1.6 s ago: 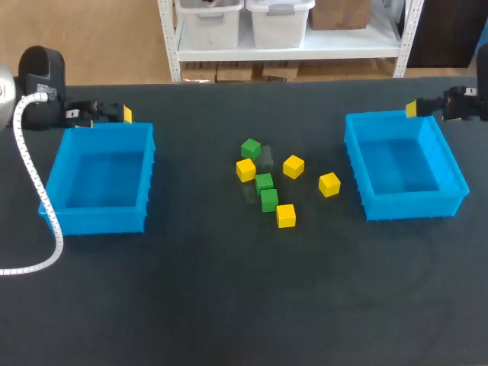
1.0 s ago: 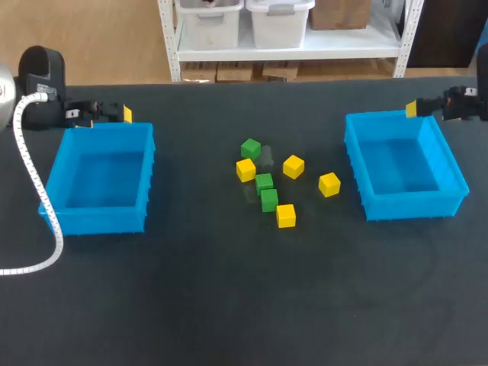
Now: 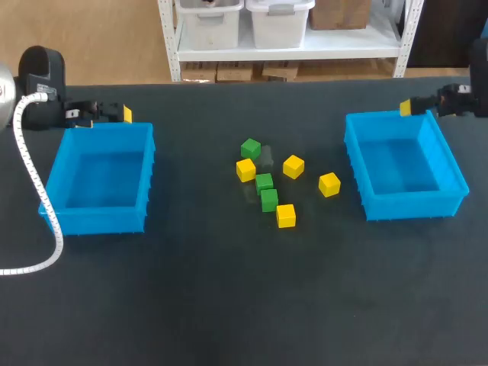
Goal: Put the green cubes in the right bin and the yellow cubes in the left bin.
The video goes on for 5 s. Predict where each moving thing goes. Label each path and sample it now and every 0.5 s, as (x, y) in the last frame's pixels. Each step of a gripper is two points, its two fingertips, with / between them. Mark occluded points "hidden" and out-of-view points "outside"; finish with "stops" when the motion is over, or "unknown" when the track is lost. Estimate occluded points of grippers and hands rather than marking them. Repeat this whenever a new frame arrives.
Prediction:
green cube: (251, 149) (251, 149) (251, 149) (251, 149) (251, 149) (252, 150) (260, 140) (299, 115) (363, 115) (389, 147) (386, 159)
robot's right gripper: (404, 111)/(439, 112) (359, 105)/(395, 93) (305, 115)/(341, 97) (268, 137)/(297, 114) (251, 149)/(278, 126) (242, 157)/(269, 134) (251, 144)/(261, 135) (285, 104)/(297, 98) (368, 103)/(383, 100) (372, 136)/(399, 131) (306, 143)/(345, 125)

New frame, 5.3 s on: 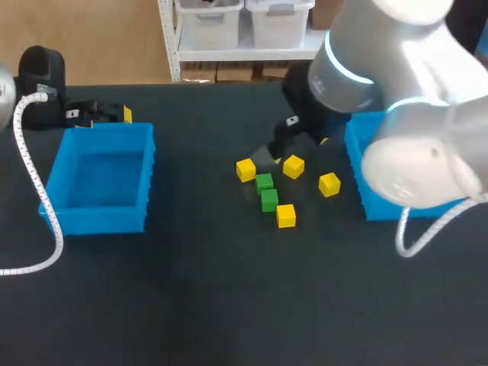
green cube: (265, 184) (265, 184) (265, 184) (265, 183) (303, 141) (368, 140) (389, 164) (384, 188) hidden hidden hidden
green cube: (269, 201) (269, 201) (269, 201) (269, 201) (269, 201) (269, 201) (269, 201) (269, 201) (269, 201) (269, 201) (289, 180)
robot's right gripper: (278, 158)/(316, 142) (249, 173)/(290, 163) (245, 191)/(284, 183) (258, 187)/(271, 183) (294, 145)/(309, 143) (375, 130)/(392, 131) (359, 140)/(391, 138) (293, 168)/(337, 158) (254, 190)/(298, 181) (248, 206)/(289, 195) (257, 206)/(281, 199)

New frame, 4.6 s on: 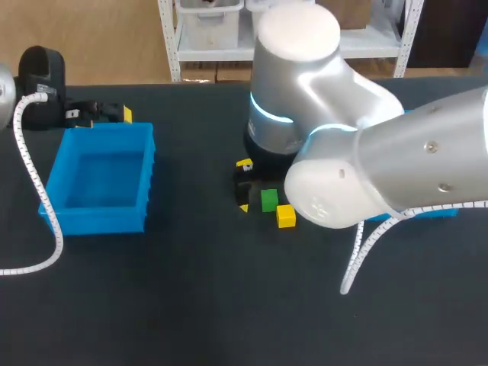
green cube: (269, 201) (294, 175) (319, 150) (344, 134) (372, 153) (400, 172) stops
robot's left gripper: (90, 123)/(127, 119) (90, 123)/(127, 119) (90, 123)/(127, 119) (90, 123)/(127, 119) (90, 123)/(127, 119) (90, 123)/(127, 119) (91, 123)/(128, 119) (127, 87)/(158, 96) (178, 77)/(208, 95) (209, 111)/(236, 134) (223, 133)/(249, 159)
robot's right gripper: (249, 208)/(290, 196) (260, 202)/(279, 196) (280, 164)/(296, 161) (351, 123)/(367, 123) (398, 154)/(415, 155) (381, 138)/(426, 143) (383, 142)/(430, 147) stops

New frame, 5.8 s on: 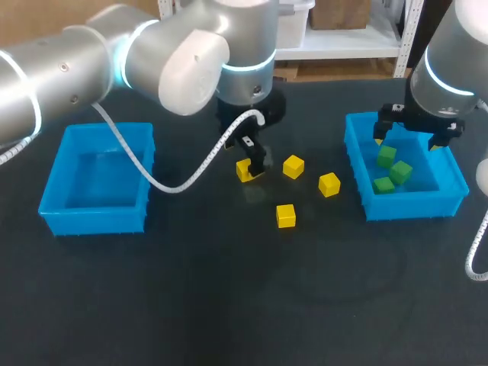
yellow cube: (246, 170) (246, 170) (239, 168) (217, 123) (127, 108) (109, 143) (110, 179) (114, 178) stops
robot's left gripper: (229, 147)/(251, 176) (234, 154)/(255, 183) (233, 163)/(244, 177) (213, 122)/(222, 130) (112, 95)/(126, 100) (83, 144)/(98, 148) (87, 147)/(116, 156) (141, 87)/(170, 110) (209, 92)/(229, 121) (247, 113)/(266, 140) (272, 134)/(294, 159)

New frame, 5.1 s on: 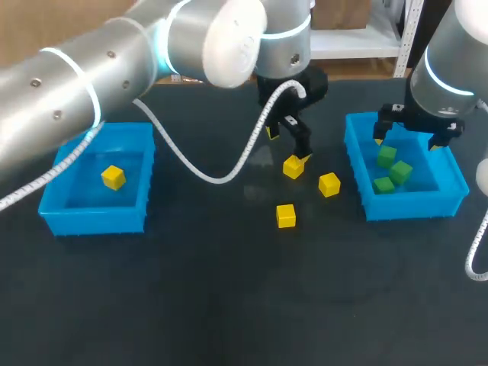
yellow cube: (294, 167) (294, 167) (294, 167) (278, 151) (221, 108) (146, 112) (107, 145) (128, 150) (136, 153) stops
robot's left gripper: (274, 138)/(297, 162) (278, 149)/(307, 170) (278, 160)/(297, 174) (271, 150)/(281, 158) (213, 107)/(223, 114) (131, 107)/(144, 114) (95, 147)/(109, 151) (116, 125)/(151, 139) (181, 126)/(204, 150) (225, 142)/(235, 174) (252, 162)/(262, 195)

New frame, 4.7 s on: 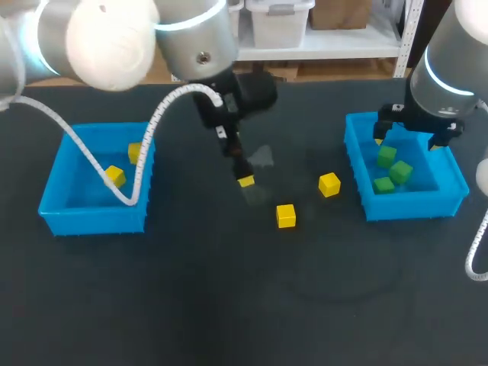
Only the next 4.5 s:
yellow cube: (286, 216) (286, 216) (286, 216) (286, 216) (285, 212) (270, 182) (216, 143) (134, 140) (131, 167) (128, 194)
robot's left gripper: (236, 150)/(246, 182) (265, 170)/(276, 204) (281, 190)/(291, 225) (279, 200)/(291, 234) (279, 210)/(286, 231) (275, 182)/(282, 192) (203, 126)/(214, 133) (130, 142)/(143, 147) (98, 167)/(119, 174) (135, 130)/(168, 149)

